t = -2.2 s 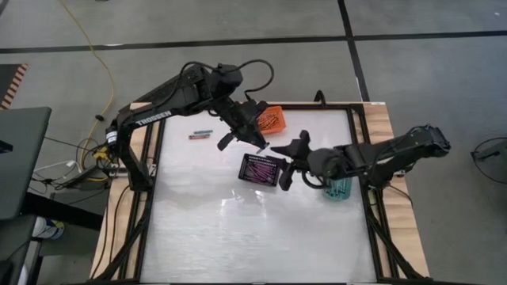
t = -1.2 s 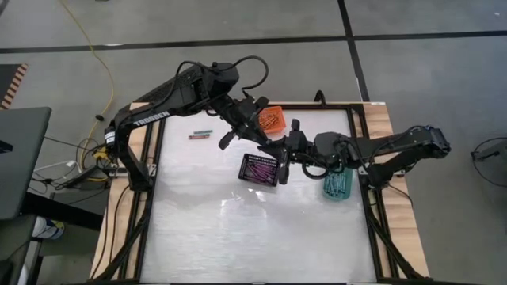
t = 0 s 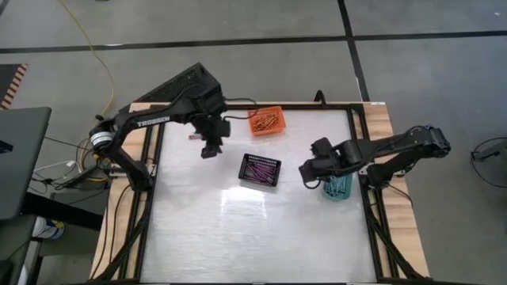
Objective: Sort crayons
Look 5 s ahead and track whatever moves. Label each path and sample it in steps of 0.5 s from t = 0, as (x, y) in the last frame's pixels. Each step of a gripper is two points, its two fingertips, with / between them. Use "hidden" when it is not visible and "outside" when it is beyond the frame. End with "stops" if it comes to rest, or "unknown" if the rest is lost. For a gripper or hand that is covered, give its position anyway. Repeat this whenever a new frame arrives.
robot's left gripper: (223, 146)/(222, 152) (208, 139)/(208, 146) (201, 137)/(202, 144) (197, 132)/(199, 138) (198, 135)/(199, 140) (198, 138)/(199, 143) (198, 136)/(199, 142) (198, 139)/(199, 144) (200, 136)/(201, 141) stops
robot's right gripper: (316, 163)/(316, 163) (332, 174)/(332, 174) (337, 179)/(337, 179) (334, 181)/(338, 181) (328, 174)/(334, 173) (329, 171)/(334, 170) (330, 169)/(335, 168) stops

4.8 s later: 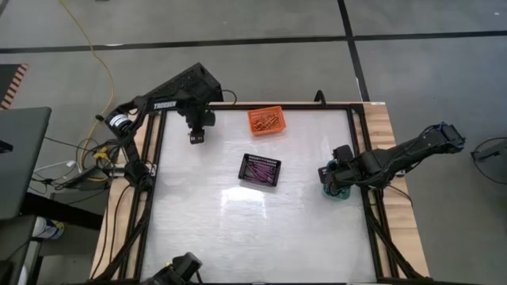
orange crayon: (198, 135) (198, 135) hidden hidden hidden (265, 122) stops
robot's left gripper: (201, 133)/(201, 137) (203, 138)/(203, 138) (239, 114)/(239, 114) (262, 103)/(262, 103) (270, 108)/(270, 109) (271, 109)/(272, 113) (255, 104)/(256, 110) (221, 102)/(224, 106) (205, 109)/(207, 114) (203, 114)/(204, 119) (207, 109)/(207, 115)

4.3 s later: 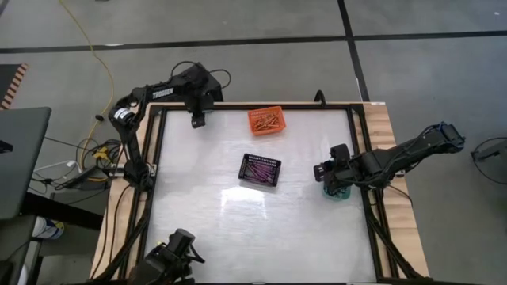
teal crayon: hidden hidden hidden hidden (203, 124) hidden (236, 132) (244, 129) (248, 127) stops
robot's left gripper: (202, 116)/(203, 121) (205, 111)/(206, 117) (208, 111)/(208, 116) (206, 117)/(206, 122) (208, 128)/(208, 128) (226, 130)/(226, 130) (243, 128)/(243, 128) (250, 126)/(250, 126) (252, 121)/(252, 121) (252, 118)/(251, 119) (252, 123)/(252, 123)
robot's right gripper: (321, 164)/(326, 162) (322, 164)/(327, 163) (322, 164)/(327, 163) (322, 163)/(327, 162) (322, 159)/(327, 158) (305, 155)/(309, 153) (275, 140)/(278, 136) (259, 140)/(264, 131) (251, 134)/(256, 124) (250, 129)/(255, 119) (249, 130)/(254, 120)

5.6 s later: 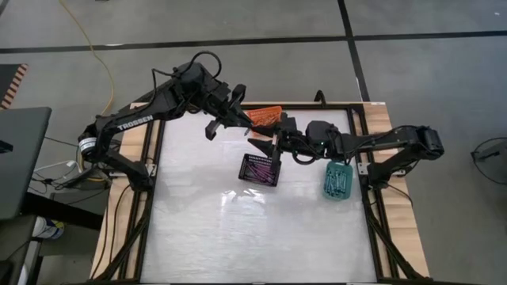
teal crayon: (250, 129) (254, 132) (253, 135) (251, 140) (272, 139) (318, 144) hidden hidden hidden hidden hidden
robot's left gripper: (252, 124)/(252, 124) (256, 129)/(256, 129) (256, 130)/(256, 130) (258, 129)/(255, 134) (253, 119)/(249, 128) (243, 110)/(243, 117) (243, 112)/(244, 119) (243, 112)/(243, 119) (238, 111)/(239, 119) (209, 108)/(212, 113) (205, 109)/(211, 111)
robot's right gripper: (248, 138)/(252, 127) (249, 134)/(251, 129) (250, 132)/(250, 132) (250, 135)/(250, 135) (270, 136)/(270, 136) (316, 149)/(316, 149) (330, 174)/(330, 174) (337, 180)/(338, 180) (334, 178)/(341, 179) (326, 173)/(334, 172) (325, 172)/(332, 170)

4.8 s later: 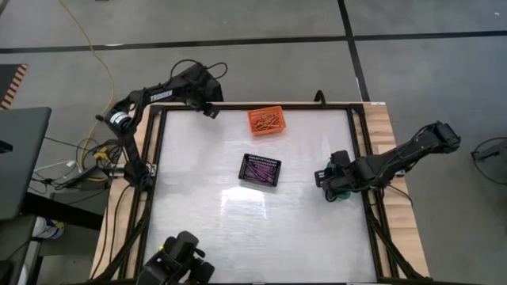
robot's left gripper: (205, 110)/(211, 113) (210, 110)/(215, 114) (204, 112)/(206, 119) (206, 113)/(208, 119) (209, 112)/(211, 118) (214, 123)/(216, 128) (209, 112)/(212, 117) (209, 110)/(212, 115) (208, 119)/(211, 124) (216, 108)/(217, 113) (210, 110)/(212, 116)
robot's right gripper: (325, 172)/(332, 170) (325, 169)/(332, 167) (324, 169)/(330, 167) (322, 169)/(329, 168) (322, 168)/(329, 166) (323, 166)/(329, 164) (323, 164)/(330, 162) (323, 162)/(329, 160) (323, 162)/(329, 160) (319, 159)/(326, 157) (317, 159)/(324, 157)

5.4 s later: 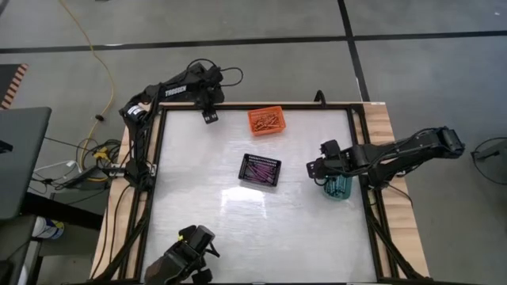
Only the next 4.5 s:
robot's left gripper: (209, 109)/(210, 115) (206, 115)/(208, 121) (210, 111)/(212, 117) (211, 109)/(212, 114) (208, 123)/(210, 128) (216, 113)/(218, 117) (205, 116)/(208, 118) (197, 113)/(205, 113) stops
robot's right gripper: (316, 161)/(322, 159) (315, 162)/(321, 160) (315, 162)/(321, 160) (315, 162)/(321, 160) (315, 162)/(321, 160) (310, 162)/(316, 159) (281, 145)/(286, 142) (256, 135)/(259, 131) (231, 123)/(234, 119) (226, 116)/(230, 113)

